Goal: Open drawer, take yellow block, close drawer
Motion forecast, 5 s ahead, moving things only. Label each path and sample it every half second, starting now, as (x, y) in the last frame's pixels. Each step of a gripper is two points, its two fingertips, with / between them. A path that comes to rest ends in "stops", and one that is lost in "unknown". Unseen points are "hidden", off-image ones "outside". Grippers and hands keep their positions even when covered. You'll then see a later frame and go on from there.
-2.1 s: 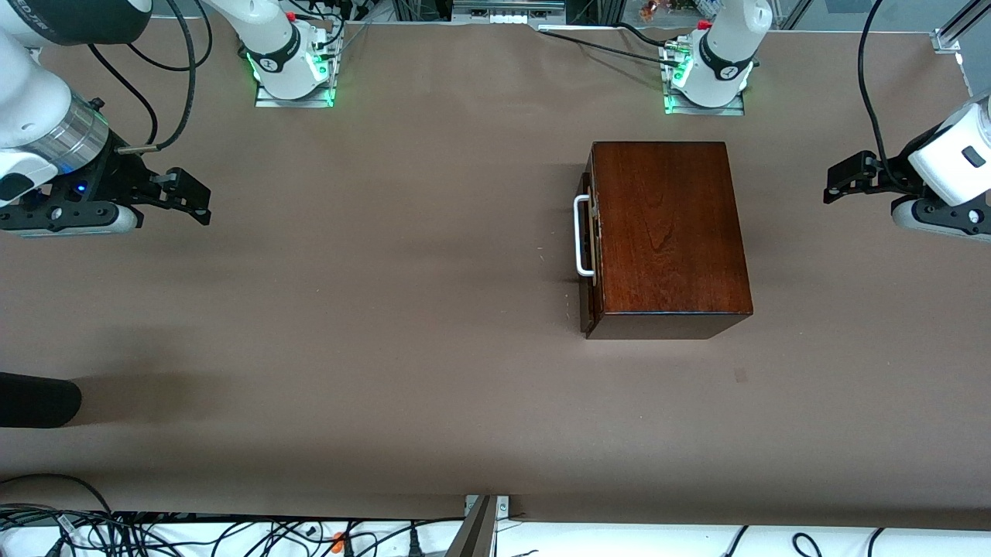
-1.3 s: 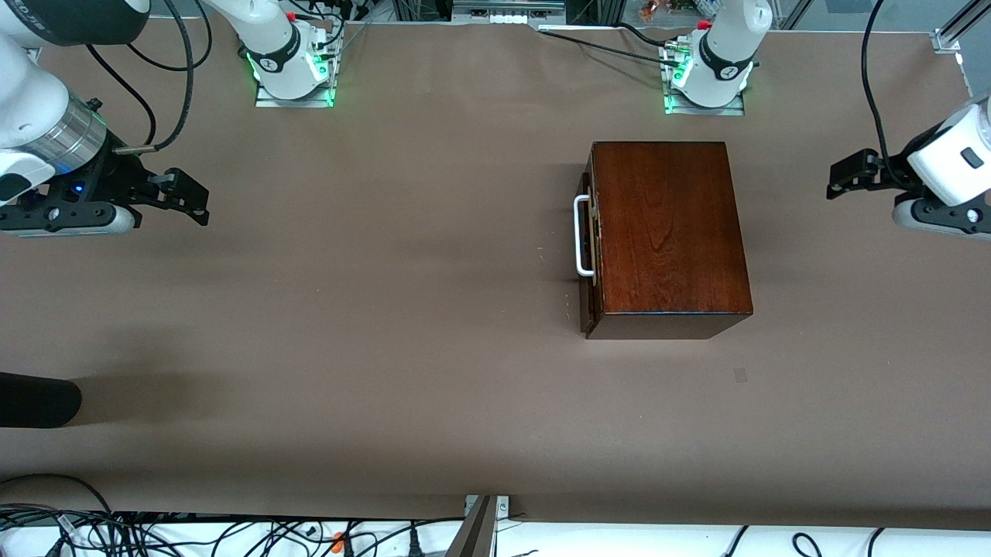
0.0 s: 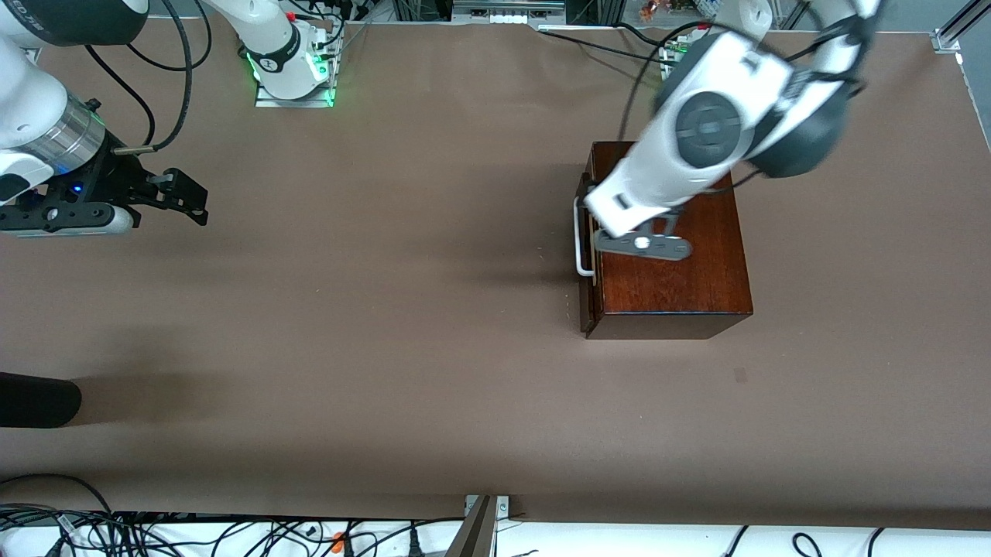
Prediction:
wooden drawer with white handle: (650, 237) (650, 237) (650, 237) (650, 237) (650, 237) (641, 237) (628, 237) (607, 237) (592, 237) stops
yellow block: hidden hidden hidden hidden hidden hidden (590, 210) (574, 210) (558, 210) stops
robot's left gripper: (590, 207)/(642, 214) (541, 229)/(587, 231) (542, 234)/(586, 234) (537, 235)/(581, 234) (536, 235)/(578, 234) (531, 233)/(573, 233) (519, 231)/(562, 231) (488, 221)/(530, 222) (468, 216)/(511, 218) (513, 203)/(562, 204) (662, 229)/(721, 238)

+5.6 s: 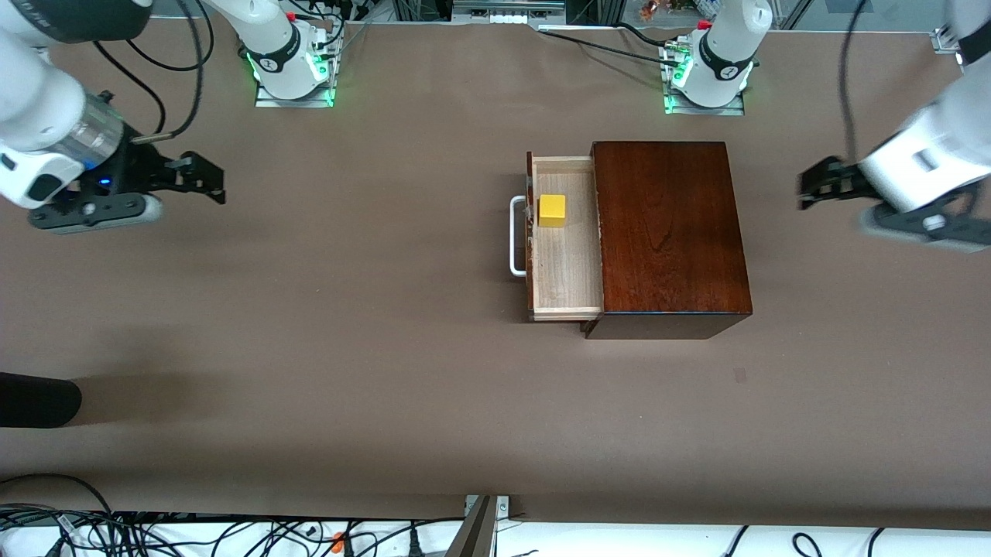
yellow block: (551, 210) (551, 210) (551, 210) (551, 210) (551, 210) (551, 210) (552, 210) (545, 209) (528, 210) (271, 296) (261, 300)
robot's left gripper: (805, 203)/(871, 214) (844, 189)/(907, 199) (853, 197)/(917, 205) (855, 216)/(921, 225) (856, 217)/(922, 226) (855, 217)/(921, 226) (853, 215)/(919, 224) (846, 213)/(911, 223) (814, 209)/(876, 223) (804, 213)/(866, 228) (814, 214)/(877, 229)
robot's right gripper: (163, 206)/(222, 198) (316, 175)/(367, 148) (518, 177)/(541, 140) (553, 211)/(556, 174) (548, 223)/(550, 186) (549, 229)/(551, 193) (551, 225)/(552, 203) (549, 216)/(553, 193) (488, 233)/(500, 207) (319, 294)/(345, 271) (232, 308)/(258, 295)

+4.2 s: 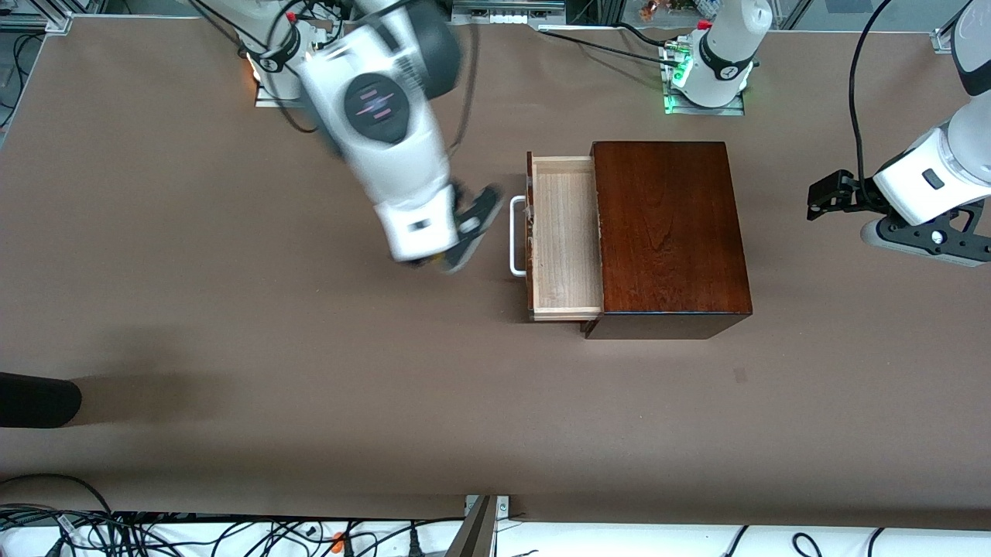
robot's right gripper: (430, 255)/(447, 229) (265, 306)/(292, 287) (238, 302)/(264, 294) (256, 296)/(280, 295) (256, 297)/(291, 295) (206, 290)/(253, 287) (159, 236)/(213, 230) (132, 208)/(191, 201) (122, 215)/(182, 209) (115, 208)/(175, 203) (115, 208)/(175, 203)

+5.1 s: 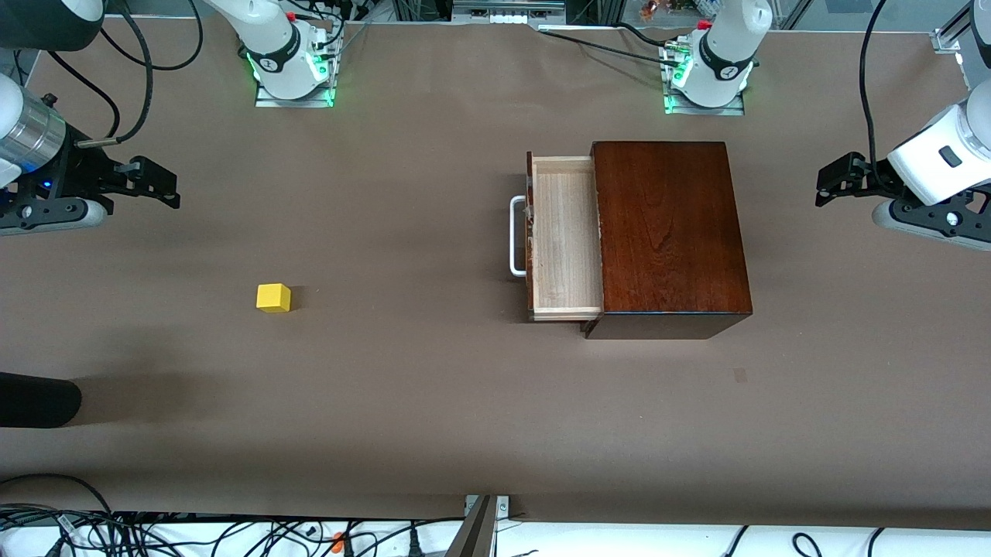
robot's left gripper: (820, 200)/(883, 215) (824, 199)/(887, 214) (823, 198)/(886, 213) (823, 197)/(886, 212) (824, 196)/(887, 211) (824, 195)/(887, 210) (824, 195)/(887, 210) (825, 195)/(888, 210) (827, 196)/(891, 210) (750, 177)/(801, 210) (592, 199)/(614, 248)

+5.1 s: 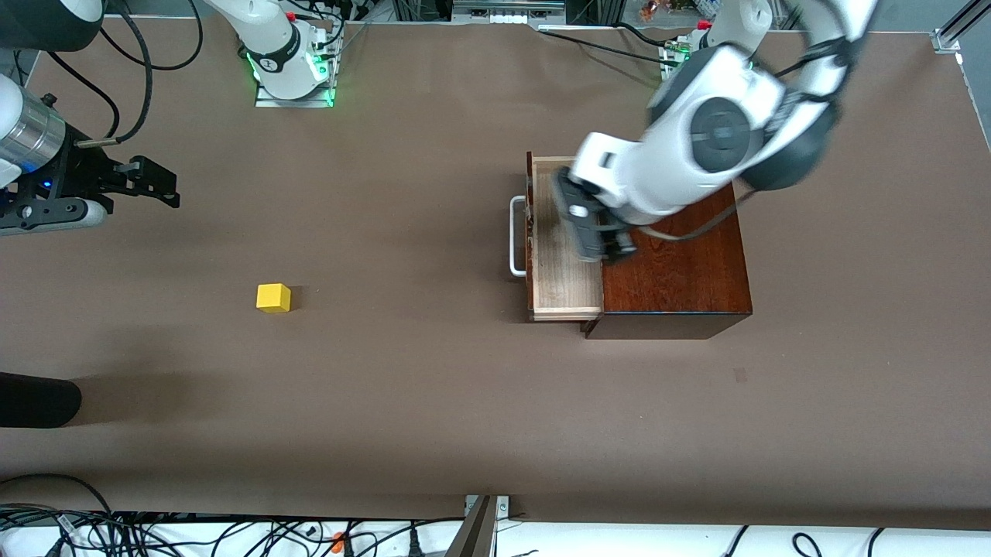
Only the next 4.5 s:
wooden drawer with white handle: (587, 237) (587, 237) (587, 237) (595, 237) (630, 237) (648, 237) stops
robot's left gripper: (575, 200)/(592, 250) (517, 204)/(511, 250) (494, 206)/(486, 247) (509, 204)/(500, 244) (555, 212)/(548, 254) (565, 217)/(558, 259) (551, 209)/(549, 253) (621, 199)/(656, 241) (769, 231)/(826, 255) (866, 204)/(934, 206)

